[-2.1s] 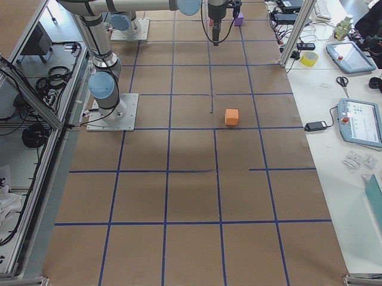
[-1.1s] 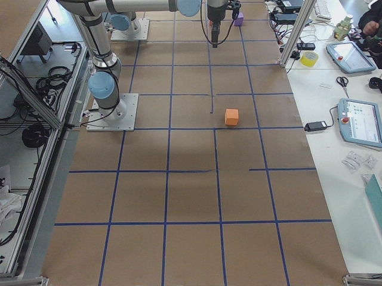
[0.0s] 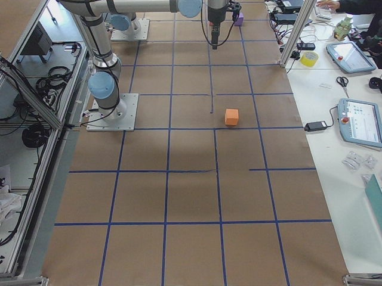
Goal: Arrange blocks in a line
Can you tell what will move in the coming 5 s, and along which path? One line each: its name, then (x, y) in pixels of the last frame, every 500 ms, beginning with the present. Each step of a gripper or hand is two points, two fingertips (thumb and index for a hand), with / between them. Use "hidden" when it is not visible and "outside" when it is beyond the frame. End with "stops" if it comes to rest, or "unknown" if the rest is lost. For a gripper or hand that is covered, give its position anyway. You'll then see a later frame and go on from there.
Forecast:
orange block: (232, 117) (232, 117) (232, 117) (232, 117) (232, 117) (232, 99) (233, 78) (234, 57) (233, 56) (232, 58) (232, 58)
left gripper: (214, 49)/(214, 45) (223, 75)/(223, 70) (232, 101)/(231, 94) (236, 116)/(235, 109) (235, 122)/(235, 114) (236, 103)/(235, 97) (236, 82)/(236, 76) (237, 61)/(236, 55) (236, 60)/(235, 54) (234, 62)/(233, 56) (230, 56)/(230, 50)
human hand: (322, 7)/(316, 4) (327, 7)/(322, 4) (333, 7)/(328, 4) (335, 7)/(330, 4) stops

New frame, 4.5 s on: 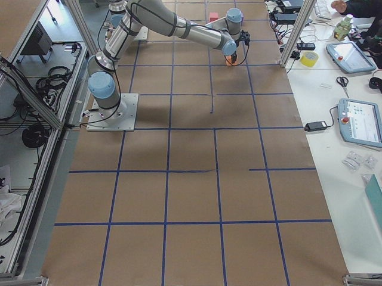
orange block: (232, 58) (232, 58) (232, 58) (232, 58) (232, 58) (232, 58) (232, 58) (232, 58) (233, 55) (234, 36) (232, 22)
left gripper: (234, 63)/(233, 56) (230, 55)/(229, 49) (225, 47)/(225, 43) (221, 45)/(221, 41) (218, 48)/(218, 44) stops
right gripper: outside outside outside outside (230, 27)/(229, 22) (231, 37)/(230, 31) (233, 52)/(233, 47) (235, 61)/(234, 55) (236, 58)/(235, 53) (236, 38)/(236, 34) (234, 24)/(233, 20)

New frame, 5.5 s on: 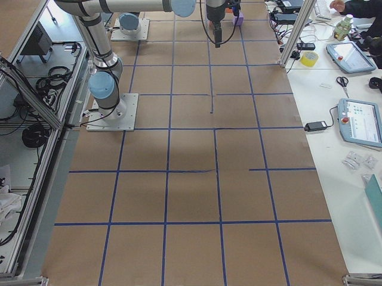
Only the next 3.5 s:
orange block: (230, 8) (229, 12) (229, 16) stops
right gripper: (231, 10)/(230, 6) (231, 14)/(230, 10) (231, 19)/(230, 15) (230, 21)/(229, 16) (229, 21)/(229, 16) outside outside outside

